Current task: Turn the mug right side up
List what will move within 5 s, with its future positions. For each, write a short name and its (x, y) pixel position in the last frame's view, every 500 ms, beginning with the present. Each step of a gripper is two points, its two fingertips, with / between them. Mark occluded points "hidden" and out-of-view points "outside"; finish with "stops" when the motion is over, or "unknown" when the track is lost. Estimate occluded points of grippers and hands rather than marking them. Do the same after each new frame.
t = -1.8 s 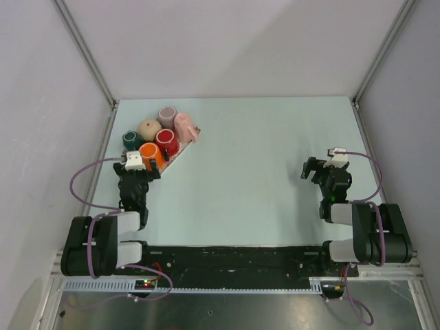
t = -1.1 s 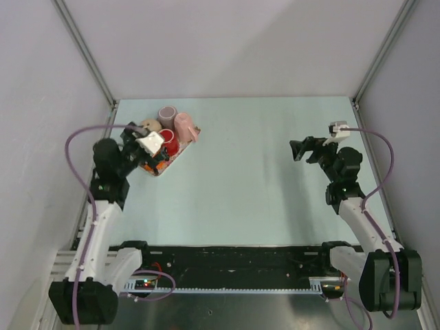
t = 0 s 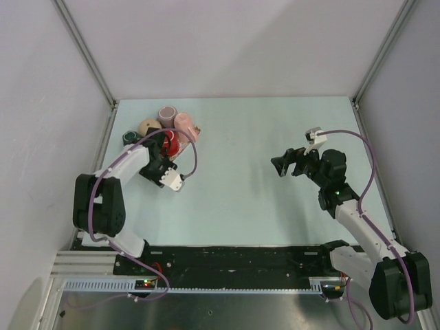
orange mug: hidden hidden (155, 153) (155, 153) (155, 153) (154, 152) (154, 145) (172, 133) (193, 133) (226, 134) (279, 148)
robot's left gripper: (158, 167)/(151, 177) (154, 172)/(154, 172) (157, 161)/(154, 165) (147, 155)/(165, 162) (143, 168)/(156, 166) (148, 166)/(150, 166) (147, 160)/(148, 159) (168, 149)/(169, 149) (183, 150)/(184, 150) (163, 147)/(184, 149) (150, 153)/(173, 154)
robot's right gripper: (272, 159)/(291, 153) (273, 158)/(292, 152) (271, 158)/(290, 151) (267, 163)/(286, 156) (268, 164)/(287, 157) (268, 164)/(288, 156) (248, 167)/(264, 160) (191, 143)/(201, 141) (186, 135)/(187, 135) (225, 130)/(226, 130) (314, 155)/(316, 155)

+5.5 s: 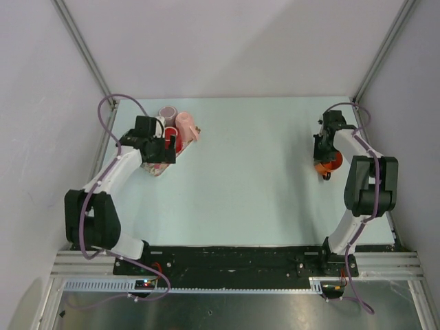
red mug: (170, 140) (170, 140) (171, 140) (172, 142) (182, 130) (200, 119) (212, 119) (249, 132) (267, 145) (284, 157) (284, 156)
robot's left gripper: (151, 160)/(174, 160) (161, 156)/(176, 156) (168, 148)/(171, 148) (168, 152)/(170, 152) (174, 142)/(175, 142) (197, 134)/(198, 133) (205, 136)/(206, 135) (163, 135)/(186, 136) (133, 156)/(155, 154) (130, 161)/(146, 160) (134, 156)/(138, 156)
robot's right gripper: (317, 164)/(318, 164) (308, 158)/(327, 161) (300, 148)/(322, 148) (294, 141)/(317, 140) (223, 146)/(241, 143) (203, 125)/(214, 129) (204, 121)/(205, 121) (254, 134)/(256, 134) (276, 161)/(278, 161) (273, 160)/(280, 160) (270, 155)/(282, 155)

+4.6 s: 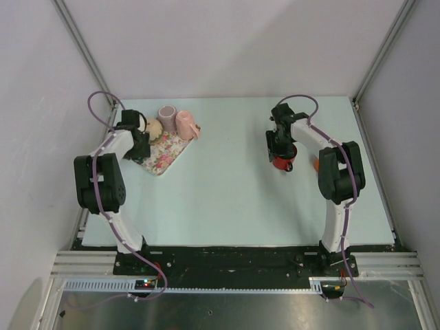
dark green mug: (136, 148) (137, 147) (140, 149) (150, 146) (174, 118) (195, 124) (233, 139) (245, 151) (248, 156) stops
robot's left gripper: (130, 159)/(144, 158) (135, 154)/(136, 154) (135, 159)/(137, 159) (145, 159)/(147, 158) (171, 134)/(173, 134) (186, 141)/(190, 140) (152, 133)/(176, 138) (124, 136)/(147, 137) (119, 135)/(138, 143) (125, 124)/(134, 135) (134, 132)/(136, 136)
robot's right gripper: (271, 161)/(281, 160) (269, 153)/(281, 152) (260, 150)/(276, 147) (215, 153)/(233, 151) (187, 127)/(196, 133) (190, 122)/(190, 123) (227, 140)/(229, 140) (241, 163)/(243, 163) (231, 160)/(248, 155) (228, 152)/(249, 145) (231, 154)/(253, 147)

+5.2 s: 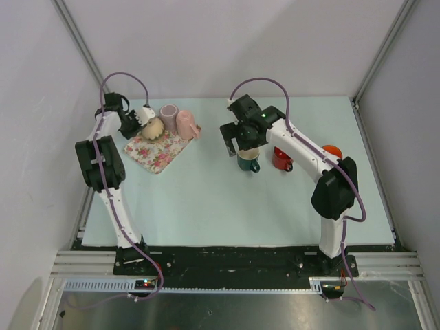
round beige mug: (152, 128) (152, 128) (150, 131) (157, 130) (169, 123) (178, 121) (197, 135) (225, 171) (239, 199) stops
robot's left gripper: (135, 133)/(137, 136) (139, 135)/(141, 138) (138, 142)/(140, 143) (145, 150)/(147, 151) (159, 137)/(161, 137) (173, 139)/(174, 139) (172, 144)/(187, 144) (137, 139)/(158, 139) (141, 133)/(162, 138) (168, 125)/(177, 146) (194, 128)/(188, 147)
robot's right gripper: (232, 154)/(254, 147) (233, 155)/(255, 147) (235, 154)/(258, 146) (217, 154)/(237, 149) (179, 134)/(191, 140) (177, 120)/(183, 129) (184, 125)/(185, 126) (208, 181)/(209, 180) (229, 210)/(231, 209) (220, 213)/(237, 200) (238, 191)/(258, 181)

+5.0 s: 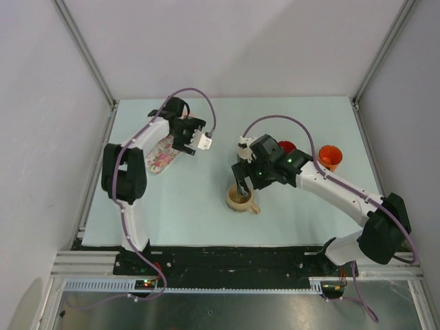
tall pink mug: hidden hidden (181, 135) (181, 135) (186, 125) (202, 129) (235, 145) (290, 180) (292, 205) (288, 203) (288, 202)
robot's left gripper: (195, 128)/(188, 147) (197, 128)/(191, 140) (193, 134)/(192, 135) (193, 125)/(193, 126) (196, 105)/(197, 106) (212, 111)/(213, 112) (203, 100)/(217, 114) (165, 91)/(186, 103) (148, 107)/(169, 114) (152, 110)/(173, 111) (160, 107)/(180, 108)
robot's right gripper: (239, 192)/(258, 182) (241, 197)/(261, 188) (241, 196)/(261, 187) (241, 178)/(261, 172) (219, 148)/(235, 145) (208, 134)/(218, 133) (226, 143)/(227, 143) (284, 184)/(285, 183) (281, 204)/(281, 204) (271, 203)/(284, 201) (265, 194)/(284, 191)

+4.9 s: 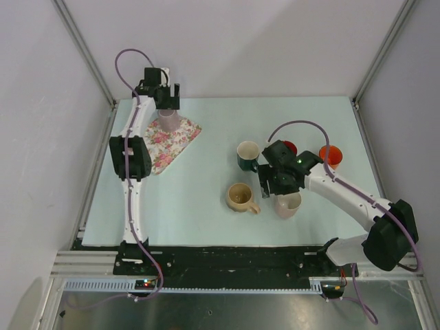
mauve mug: (168, 120) (172, 124) (165, 141) (162, 147) (159, 148) (161, 144) (169, 130) (184, 118) (195, 116) (244, 127) (327, 185)
robot's left gripper: (158, 107)/(178, 107) (167, 109)/(178, 111) (161, 128)/(173, 135) (158, 108)/(173, 118) (163, 136)/(171, 141) (170, 141)/(171, 141) (179, 117)/(180, 118) (198, 97)/(199, 98) (208, 96)/(208, 97) (193, 88)/(209, 100) (168, 106)/(189, 115)
robot's right gripper: (265, 195)/(283, 193) (267, 193)/(286, 189) (269, 191)/(288, 187) (268, 191)/(287, 187) (267, 191)/(286, 187) (267, 189)/(286, 186) (262, 181)/(284, 176) (211, 132)/(226, 129) (197, 117)/(198, 118) (234, 125)/(234, 125) (322, 174)/(322, 175)

